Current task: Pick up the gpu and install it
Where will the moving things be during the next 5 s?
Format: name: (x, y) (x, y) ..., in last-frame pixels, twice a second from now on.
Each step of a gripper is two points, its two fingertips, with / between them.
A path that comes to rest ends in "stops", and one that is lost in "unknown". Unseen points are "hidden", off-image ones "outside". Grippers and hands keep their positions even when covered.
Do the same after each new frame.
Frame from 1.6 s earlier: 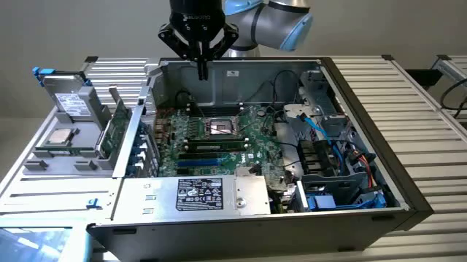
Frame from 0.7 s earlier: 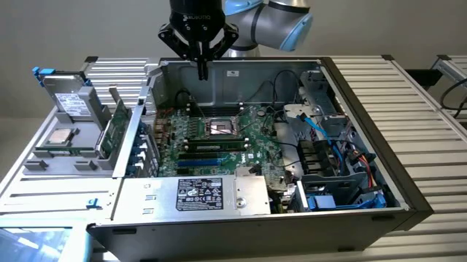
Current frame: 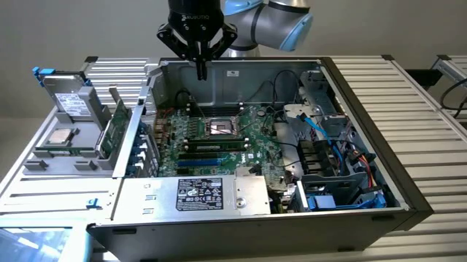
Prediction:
gripper: (203, 76)/(203, 76) (195, 77)/(194, 77) (186, 77)/(185, 77) (174, 78)/(173, 78) (162, 79)/(161, 79) (150, 80)/(149, 80) (138, 82)/(137, 82) (127, 84)/(126, 84) (115, 86)/(114, 86) (104, 87)/(103, 87) (93, 88)/(92, 88)

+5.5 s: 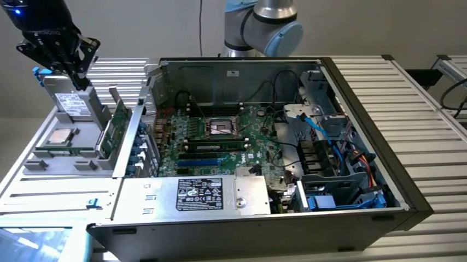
gripper: (84, 88)/(84, 88) (85, 88)/(84, 88) (85, 88)/(84, 88) (85, 88)/(84, 88) (86, 88)/(84, 88) (91, 88)/(78, 88) (94, 90)/(74, 90) (93, 94)/(73, 94) (95, 98)/(76, 98) (97, 101)/(78, 101) (98, 102)/(79, 102)

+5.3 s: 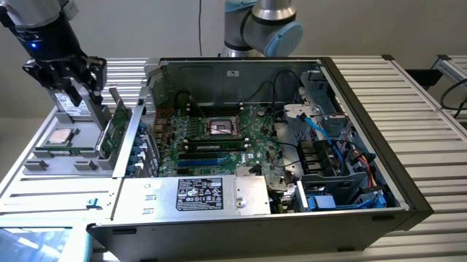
gripper: (99, 104)/(80, 104) (101, 107)/(82, 108) (102, 111)/(84, 111) (104, 113)/(86, 114) (106, 116)/(88, 117) (107, 119)/(89, 120) (110, 123)/(92, 123) (113, 126)/(95, 126) (114, 128)/(97, 129) (116, 131)/(98, 131) (118, 133)/(101, 134)

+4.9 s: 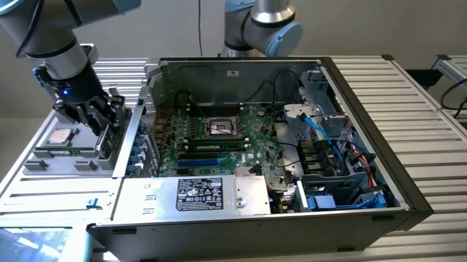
green graphics card: (113, 129) (113, 129) (113, 129) (113, 129) (113, 129) (113, 129) (113, 129) (113, 128) (113, 128) (112, 126) (108, 121)

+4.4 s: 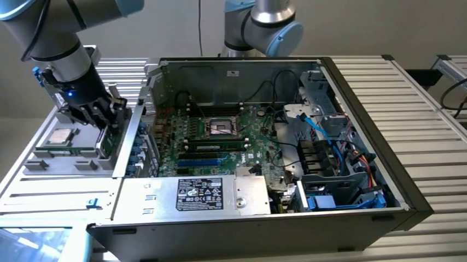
green graphics card: (112, 127) (109, 122) (104, 115) (100, 108) (96, 100) (92, 91) (88, 83) (91, 74) (98, 67) (107, 61) (118, 60)
gripper: (116, 134)/(108, 134) (113, 127)/(105, 128) (109, 120)/(101, 121) (105, 113)/(97, 113) (102, 105)/(93, 105) (98, 96)/(89, 97) (94, 87)/(84, 87) (95, 77)/(86, 77) (103, 67)/(93, 67) (112, 61)/(102, 61) (123, 59)/(113, 59)

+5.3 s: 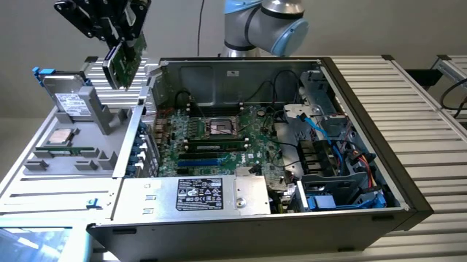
green graphics card: (125, 60) (136, 61) (147, 63) (159, 66) (172, 68) (185, 70) (200, 70) (213, 71) (223, 71) (233, 72) (239, 72)
gripper: (131, 58)/(120, 59) (142, 60)/(131, 60) (152, 61)/(142, 61) (165, 62)/(154, 62) (178, 64)/(168, 64) (192, 65)/(181, 65) (205, 67)/(194, 67) (217, 69)/(207, 69) (228, 70)/(218, 70) (238, 71)/(228, 71) (243, 72)/(233, 71)

